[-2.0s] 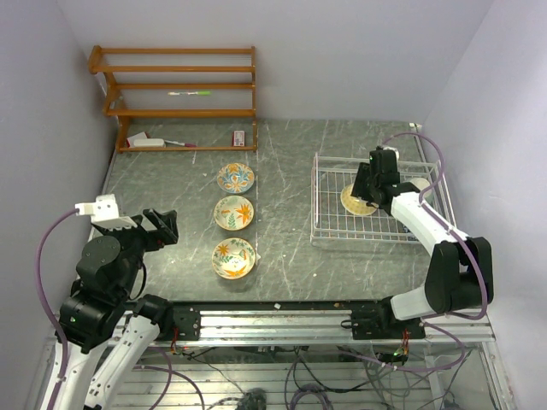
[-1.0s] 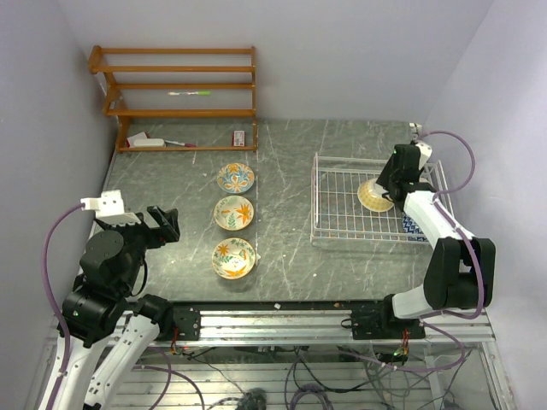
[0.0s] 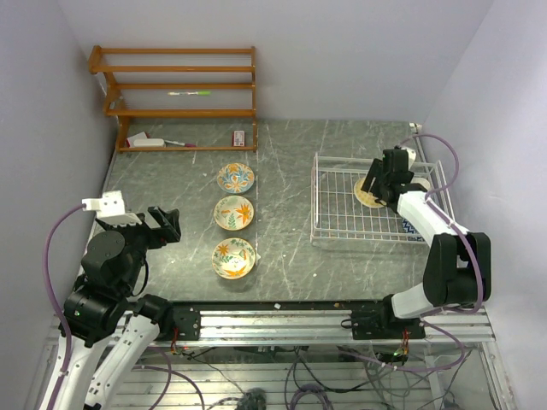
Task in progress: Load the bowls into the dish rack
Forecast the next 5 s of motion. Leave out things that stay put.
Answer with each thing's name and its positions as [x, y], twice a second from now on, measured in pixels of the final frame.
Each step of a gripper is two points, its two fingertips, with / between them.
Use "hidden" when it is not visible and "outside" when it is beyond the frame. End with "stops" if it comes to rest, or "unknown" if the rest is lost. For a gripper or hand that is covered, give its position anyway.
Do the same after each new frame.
cream bowl with orange flower and green leaves: [233, 213] [233, 213] [233, 213] [233, 213] [233, 213] [233, 213] [233, 213] [233, 213] [234, 212] [236, 208] [258, 195]
robot's left gripper: [144, 214]/[176, 210] [146, 214]/[178, 211] [145, 215]/[177, 212] [143, 215]/[176, 211] [126, 213]/[160, 206] [107, 210]/[143, 201] [106, 212]/[142, 203] [105, 214]/[141, 204] [107, 215]/[143, 205] [106, 216]/[142, 207] [101, 218]/[138, 208]
robot's right gripper: [369, 186]/[390, 194] [378, 184]/[398, 193] [364, 167]/[388, 176] [249, 188]/[273, 180] [211, 223]/[229, 210] [215, 225]/[228, 215] [213, 226]/[228, 214] [212, 222]/[226, 212] [218, 223]/[227, 216] [221, 217]/[223, 216] [240, 196]/[241, 195]

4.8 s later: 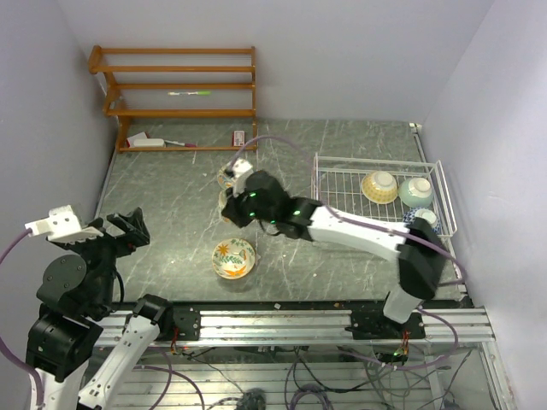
cream bowl with orange flower and green leaves: [233, 205] [307, 174] [348, 179] [345, 195] [341, 206] [350, 204] [352, 198] [356, 205] [357, 221] stops
robot's left gripper: [102, 218]/[138, 208] [103, 217]/[139, 207] [110, 214]/[146, 206] [111, 213]/[147, 205] [113, 213]/[149, 204] [116, 212]/[152, 204] [123, 212]/[158, 205] [124, 212]/[159, 205] [127, 211]/[162, 204] stops
robot's right gripper: [223, 212]/[225, 211] [304, 173]/[306, 173] [348, 171]/[349, 171] [350, 185]/[350, 186] [346, 195]/[347, 195] [357, 193]/[358, 195] [362, 205]/[363, 209] [365, 206]/[371, 214] [372, 204]/[380, 212] [342, 195]/[355, 198] [340, 209]/[353, 212]

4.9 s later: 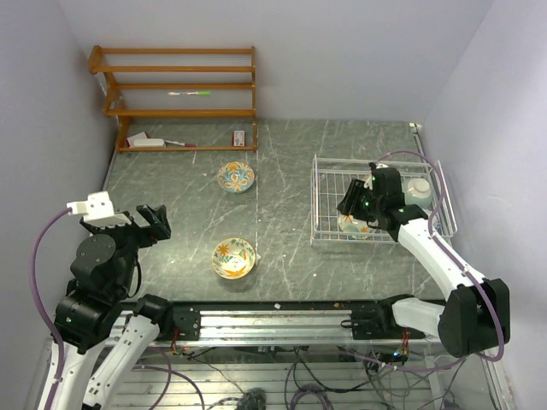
cream bowl with orange flower and green leaves: [357, 221] [369, 221] [380, 221] hidden hidden hidden [381, 221] [381, 221] hidden [381, 221] [381, 221]
blue and orange patterned bowl: [236, 178] [236, 178] [236, 178] [236, 178] [236, 178] [236, 178] hidden hidden [234, 179] [305, 163] [344, 181]
robot's left gripper: [129, 212]/[163, 206] [130, 213]/[164, 207] [130, 214]/[165, 208] [131, 214]/[165, 208] [117, 212]/[152, 203] [106, 215]/[142, 204] [102, 219]/[138, 208] [101, 220]/[137, 208] [102, 220]/[137, 208] [106, 219]/[142, 207] [119, 216]/[153, 207]
robot's right gripper: [339, 207]/[352, 210] [355, 212]/[370, 216] [372, 213]/[388, 219] [356, 203]/[372, 208] [275, 188]/[294, 184] [223, 179]/[239, 168] [219, 199]/[232, 186] [228, 186]/[229, 185] [229, 195]/[230, 193] [306, 162]/[307, 162] [348, 169]/[349, 170]

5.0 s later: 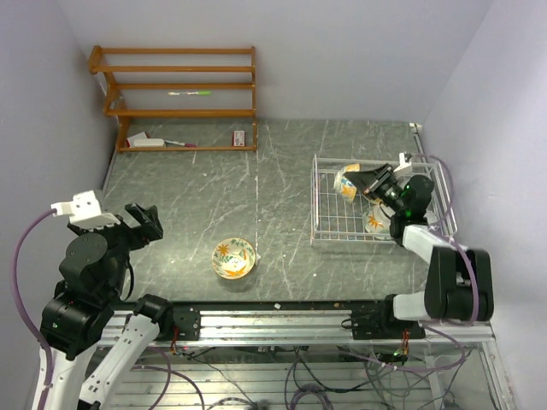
blue and orange patterned bowl: [347, 182] [339, 183] [333, 179] [330, 182] [331, 183] [332, 184] [335, 186] [338, 186] [338, 189] stops
robot's left gripper: [119, 216]/[154, 207] [123, 215]/[158, 206] [127, 213]/[161, 204] [126, 213]/[161, 204] [126, 213]/[160, 205] [125, 214]/[159, 205] [124, 214]/[159, 206] [124, 214]/[159, 206] [124, 214]/[159, 206] [117, 210]/[152, 201] [96, 215]/[133, 204]
robot's right gripper: [346, 173]/[347, 173] [341, 173]/[341, 173] [334, 167]/[334, 168] [330, 171]/[330, 172] [334, 170]/[336, 177] [341, 170]/[345, 178] [348, 176]/[353, 184] [353, 177]/[359, 185] [351, 176]/[361, 185] [268, 189]/[286, 183] [224, 278]/[234, 259]

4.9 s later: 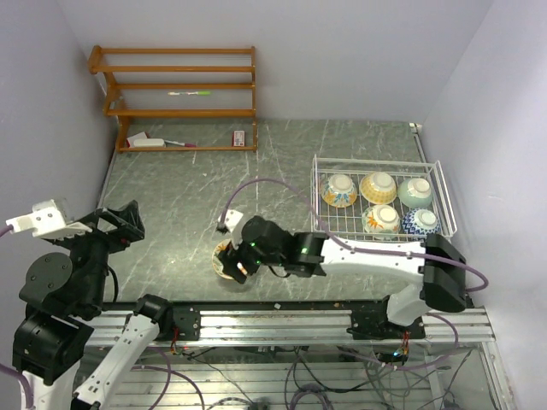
white bowl with orange and green floral pattern: [233, 258] [233, 258] [234, 257] [237, 252] [267, 213] [318, 187] [338, 199] [332, 209] [332, 213] [336, 217] [340, 220]
robot's left gripper: [98, 212]/[134, 201] [93, 221]/[129, 209] [92, 223]/[128, 211] [92, 224]/[129, 212] [92, 223]/[128, 212] [99, 219]/[135, 209] [100, 218]/[136, 209] [100, 218]/[137, 209] [103, 218]/[139, 209] [106, 216]/[142, 207] [109, 216]/[145, 207]
robot's right gripper: [224, 269]/[237, 250] [217, 288]/[224, 270] [224, 281]/[227, 273] [227, 269]/[229, 267] [253, 222]/[255, 221] [325, 177]/[327, 176] [344, 193]/[345, 193] [337, 201]/[338, 202] [337, 203]/[337, 204] [348, 204]/[349, 206] [356, 209]/[359, 213]

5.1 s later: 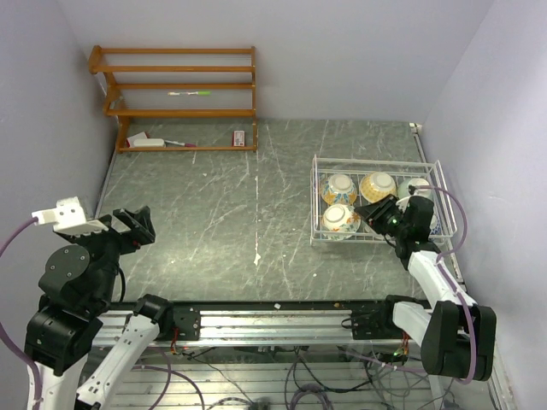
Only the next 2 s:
robot's left gripper: [111, 215]/[147, 207] [113, 215]/[149, 206] [116, 214]/[151, 206] [129, 211]/[163, 204] [131, 212]/[165, 205]
robot's right gripper: [356, 209]/[360, 214] [359, 210]/[365, 215] [360, 201]/[369, 207] [299, 200]/[319, 198] [295, 197]/[325, 192]

